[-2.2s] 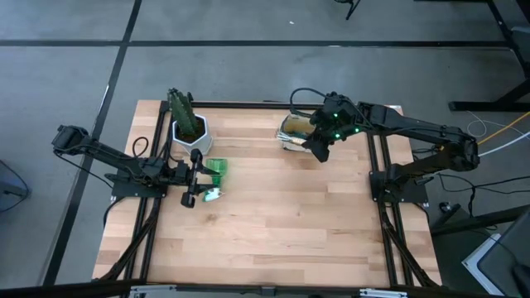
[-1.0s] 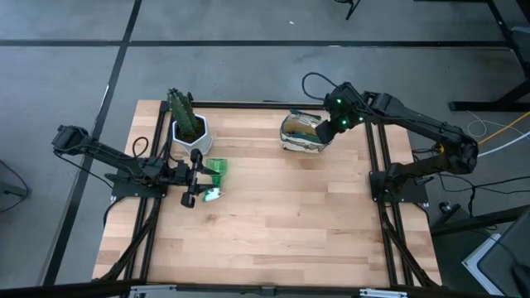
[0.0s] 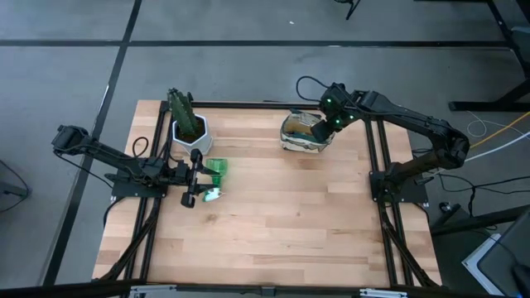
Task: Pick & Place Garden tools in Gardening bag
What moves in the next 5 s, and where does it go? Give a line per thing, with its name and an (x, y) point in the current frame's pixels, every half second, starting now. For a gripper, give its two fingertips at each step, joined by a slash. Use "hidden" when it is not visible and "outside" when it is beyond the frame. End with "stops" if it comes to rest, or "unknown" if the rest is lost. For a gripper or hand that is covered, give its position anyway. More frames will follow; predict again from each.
robot's right gripper: (319, 132)/(321, 130) (321, 131)/(324, 130) (315, 128)/(317, 126) (313, 127)/(316, 124) (313, 127)/(316, 124) (312, 128)/(316, 122) (305, 126)/(310, 121) (288, 128)/(290, 121) (273, 141)/(275, 133) (265, 156)/(267, 149) (264, 172)/(266, 164)

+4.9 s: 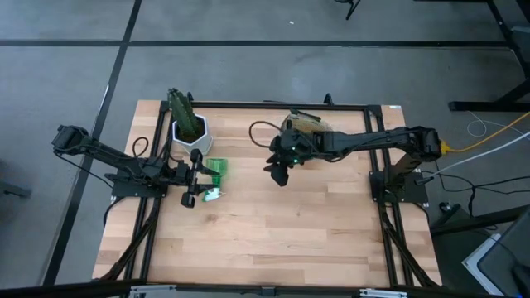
robot's right gripper: (264, 169)/(267, 162) (263, 182)/(264, 173) (266, 185)/(266, 176) (271, 187)/(269, 178) (270, 199)/(267, 189) (266, 204)/(263, 194) (269, 216)/(266, 206) (271, 219)/(268, 209) (275, 214)/(272, 205) (276, 223)/(272, 213) (275, 217)/(271, 208)

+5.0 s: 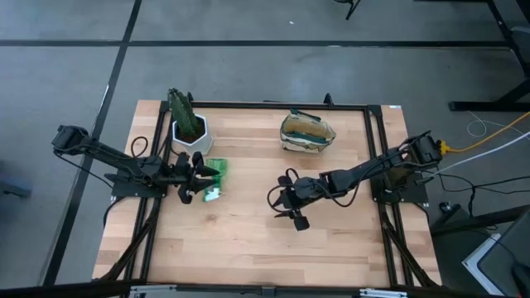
robot's left gripper: (219, 173)/(217, 181) (227, 172)/(226, 183) (233, 188)/(231, 199) (229, 189)/(228, 200) (230, 192)/(229, 202) (222, 187)/(223, 197) (207, 188)/(210, 197) (202, 185)/(201, 195) (202, 181)/(202, 190) (204, 180)/(202, 189) (207, 188)/(205, 196)
robot's right gripper: (275, 217)/(271, 208) (270, 215)/(267, 206) (266, 205)/(263, 197) stops

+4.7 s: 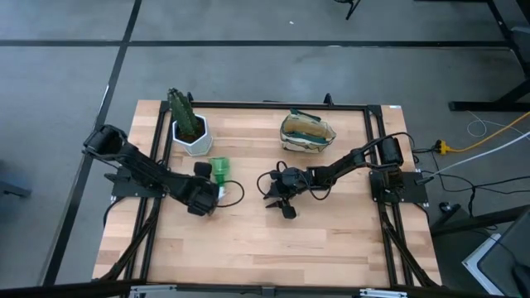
green spray bottle: (219, 175) (218, 179) (218, 180) (229, 171) (240, 162) (250, 152) (256, 137) (262, 123) (267, 116) (273, 114) (276, 134)
robot's left gripper: (208, 180)/(206, 189) (212, 193)/(210, 197) (219, 195)/(218, 197) (230, 192)/(230, 194) (246, 182)/(246, 183) (259, 168)/(259, 169) (263, 153)/(263, 155) (271, 138)/(272, 139) (275, 133)/(275, 135) (277, 136)/(277, 137) (270, 156)/(269, 158)

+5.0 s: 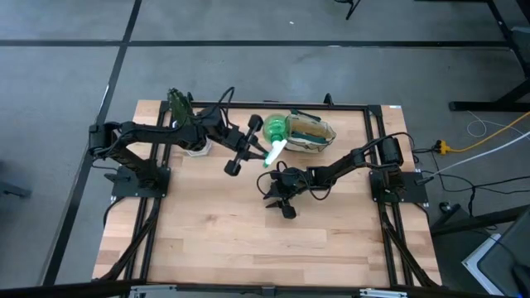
green spray bottle: (276, 134) (277, 136) (275, 126) (277, 119) (289, 123) (301, 127) (309, 145) (312, 168) stops
robot's left gripper: (270, 156)/(269, 158) (277, 156)/(277, 158) (281, 142)/(281, 144) (285, 139)/(285, 141) (306, 145)/(305, 146) (313, 142)/(313, 143) (313, 136)/(312, 141) (311, 135)/(310, 142) (303, 148)/(300, 155) (276, 160)/(275, 164) (254, 174)/(254, 176)
robot's right gripper: (266, 207)/(264, 199) (266, 207)/(264, 199) (266, 207)/(264, 199) (266, 207)/(264, 199) (266, 207)/(264, 199) (266, 207)/(264, 199) (266, 207)/(264, 199) (266, 207)/(264, 199) (266, 207)/(264, 199) (264, 208)/(263, 201) (280, 206)/(278, 198)

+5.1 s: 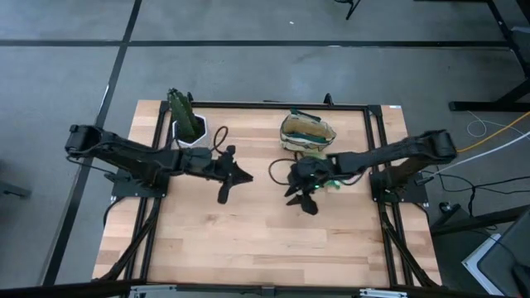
green spray bottle: (316, 169) (316, 170) (316, 170) (316, 170) (316, 170) (316, 170) (314, 164) (310, 158) (307, 151) (311, 132) (312, 125)
robot's right gripper: (286, 205)/(284, 197) (318, 206)/(316, 197) (315, 206)/(314, 198) (324, 202)/(323, 193) (328, 190)/(328, 181) (326, 189)/(326, 180) (324, 187)/(325, 185) (312, 198)/(312, 197) (305, 186)/(305, 184) (317, 147)/(317, 146) (320, 137)/(320, 135)

